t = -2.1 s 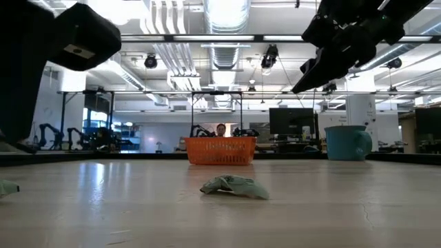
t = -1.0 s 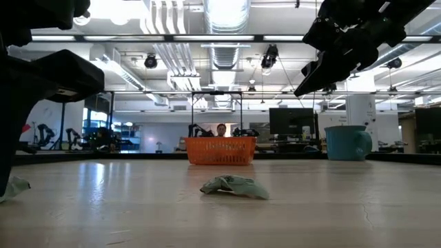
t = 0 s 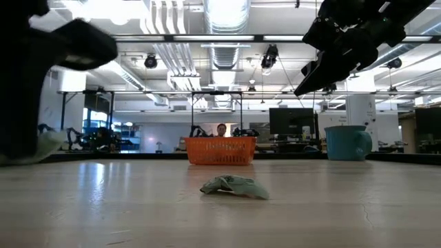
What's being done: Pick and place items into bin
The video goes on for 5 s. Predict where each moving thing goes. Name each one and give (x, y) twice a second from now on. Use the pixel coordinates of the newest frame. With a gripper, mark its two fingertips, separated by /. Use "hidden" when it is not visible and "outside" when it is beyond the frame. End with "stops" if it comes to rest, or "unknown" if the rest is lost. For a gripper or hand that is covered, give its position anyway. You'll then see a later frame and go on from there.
crumpled green paper: (30, 149) (156, 116) (194, 96) (209, 100) (209, 120) (211, 143) (212, 156) stops
robot's left gripper: (26, 153)/(26, 153) (148, 124)/(148, 124) (196, 104)/(196, 104) (210, 97)/(210, 97) (206, 113)/(206, 113) (210, 113)/(210, 113) (210, 110)/(211, 113) (197, 115)/(195, 118) (182, 100)/(178, 101) (149, 73)/(144, 72) (140, 57)/(135, 55)
robot's right gripper: (298, 93)/(296, 94) (298, 93)/(295, 94) (304, 104)/(302, 105) (304, 107)/(303, 109) (301, 97)/(300, 99) (301, 96)/(300, 99) (301, 96)/(300, 99) (298, 83)/(296, 86) (289, 86)/(284, 89) (257, 127)/(245, 134) (239, 119)/(223, 126)

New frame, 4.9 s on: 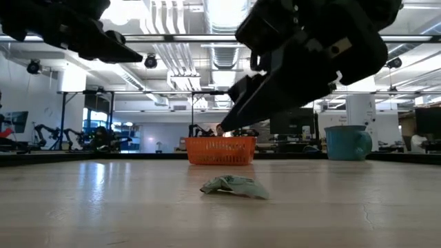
crumpled green paper: (235, 187) (235, 187) (224, 190) (216, 191) (214, 190) (221, 172) (233, 144) (239, 126) (234, 123) (233, 148) (233, 155)
robot's right gripper: (241, 119)/(225, 128) (232, 114)/(221, 122) (226, 181)/(212, 179) (223, 194)/(209, 190) (218, 193)/(216, 193) (222, 167)/(222, 167) (233, 130)/(233, 130) (239, 117)/(239, 117) (232, 114)/(232, 114) (235, 120)/(236, 120) (234, 119)/(236, 114)

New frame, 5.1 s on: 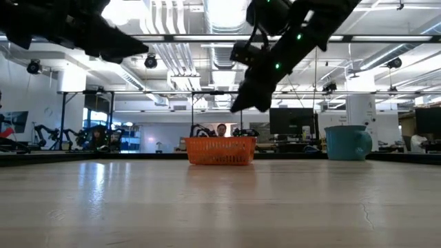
robot's left gripper: (146, 51)/(141, 48) (147, 43)/(142, 41) (142, 40)/(137, 39) (136, 40)/(131, 38) (126, 40)/(120, 38) (118, 40)/(111, 38) (106, 44)/(99, 42) (105, 53)/(97, 51) (108, 62)/(100, 61) stops
robot's right gripper: (232, 112)/(235, 107) (254, 58)/(254, 57) (313, 26)/(310, 29) (331, 32)/(327, 36) (335, 45)/(333, 49) (349, 45)/(343, 49) (351, 43)/(346, 47) (353, 56)/(347, 60) (352, 57)/(347, 60) (352, 64)/(347, 67) (351, 44)/(345, 47)

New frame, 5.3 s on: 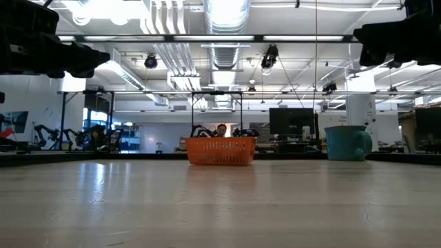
robot's right gripper: (360, 31)/(353, 34) (354, 45)/(349, 48) (353, 60)/(349, 62) stops

